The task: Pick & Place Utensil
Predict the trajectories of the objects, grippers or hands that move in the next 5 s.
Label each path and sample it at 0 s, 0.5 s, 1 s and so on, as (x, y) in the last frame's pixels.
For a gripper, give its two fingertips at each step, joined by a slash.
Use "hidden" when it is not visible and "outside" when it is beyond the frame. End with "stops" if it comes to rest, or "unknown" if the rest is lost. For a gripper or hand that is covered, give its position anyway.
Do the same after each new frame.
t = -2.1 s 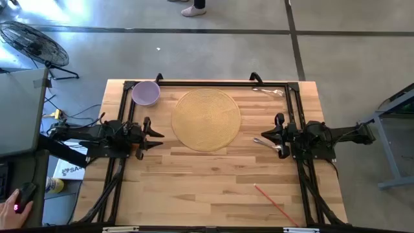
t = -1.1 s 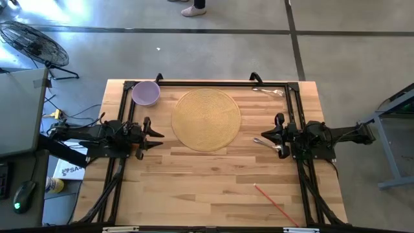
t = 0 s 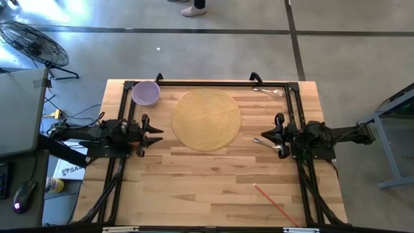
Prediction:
purple bowl: (146, 94) (146, 94) (146, 94) (146, 94) (146, 94) (146, 94) (146, 94) (149, 94) (160, 98) (171, 101) (182, 105)
robot's left gripper: (164, 132)/(163, 138) (163, 120)/(164, 126) (161, 111)/(165, 116) (157, 99)/(164, 104) (152, 97)/(159, 100) (153, 100)/(160, 104) (154, 101)/(159, 104) (155, 103)/(156, 104) (156, 104)/(156, 104) (167, 105)/(167, 105) (191, 118)/(191, 118)

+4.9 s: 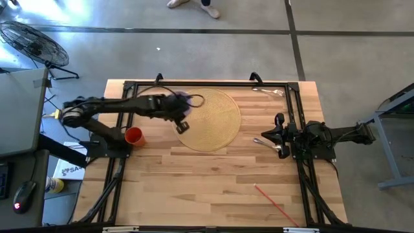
purple bowl: (179, 104) (196, 108) (206, 110) stops
robot's left gripper: (186, 116)/(186, 116) (204, 122)/(204, 122) (205, 125)/(205, 125) (206, 124)/(205, 125) (205, 120)/(205, 126) (186, 127)/(186, 136) (157, 136)/(159, 144) (139, 138)/(145, 149) (138, 142)/(147, 151) (136, 141)/(146, 150) (137, 137)/(146, 145)

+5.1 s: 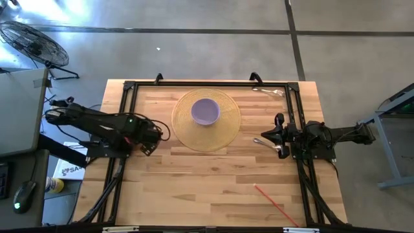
red cup: (134, 137) (137, 136) hidden hidden (155, 134) stops
robot's left gripper: (136, 136)/(145, 144) (145, 134)/(153, 143) (161, 135)/(167, 144) (155, 134)/(162, 145) (147, 152)/(155, 162) (149, 142)/(162, 150) (154, 139)/(166, 147) (155, 136)/(167, 144) (157, 133)/(170, 139) (157, 131)/(170, 138) (158, 130)/(167, 135)

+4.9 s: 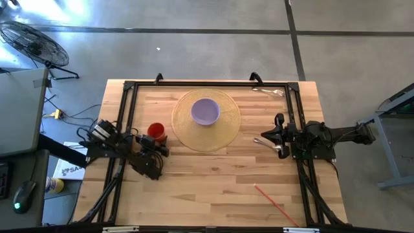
red cup: (157, 133) (160, 131) (176, 144) (189, 148) (194, 144) (194, 143) (195, 145) stops
robot's left gripper: (158, 131)/(167, 136) (160, 130)/(169, 136) (180, 144)/(185, 155) (194, 146)/(197, 158) (199, 141)/(202, 154) (199, 140)/(201, 152) (199, 142)/(201, 155) (201, 146)/(201, 159) stops
robot's right gripper: (261, 135)/(261, 134) (261, 135)/(261, 134) (262, 134)/(262, 134) (264, 129)/(264, 129) (249, 142)/(249, 142) (221, 150)/(220, 144) (205, 156)/(205, 140) (196, 162)/(194, 143) (192, 160)/(190, 142) (191, 158)/(191, 142) (191, 156)/(190, 141)

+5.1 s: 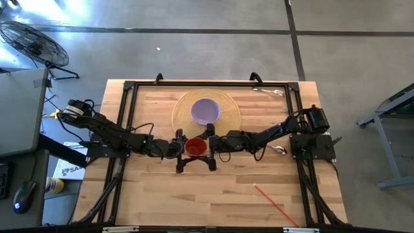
red cup: (195, 148) (196, 146) (203, 133) (218, 95) (221, 82) (223, 84) (227, 87) (228, 89) stops
robot's left gripper: (199, 145)/(199, 159) (199, 145)/(199, 159) (191, 140)/(192, 157) (184, 147)/(186, 163) (184, 147)/(185, 162) (184, 147)/(186, 162) (184, 144)/(187, 159) stops
robot's right gripper: (191, 156)/(191, 140) (191, 155)/(191, 139) (197, 141)/(200, 126) (212, 95)/(222, 85) (214, 85)/(223, 76) (213, 85)/(221, 76) (221, 88)/(229, 81) (221, 91)/(228, 83) (220, 92)/(227, 85) stops

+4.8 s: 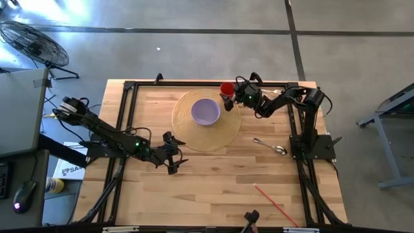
red straw: (276, 205) (276, 205) (276, 205) (276, 205) (276, 205) (276, 205) (276, 205) (276, 205) (272, 200) (263, 188) (253, 176)
robot's right gripper: (219, 94)/(228, 84) (220, 97)/(229, 87) (221, 100)/(230, 90) (227, 104)/(235, 94) (238, 123)/(246, 110) (247, 165)/(253, 154) (256, 193)/(264, 182) (263, 196)/(268, 190) (263, 194)/(265, 191) (262, 193)/(263, 192) (251, 181)/(251, 181)

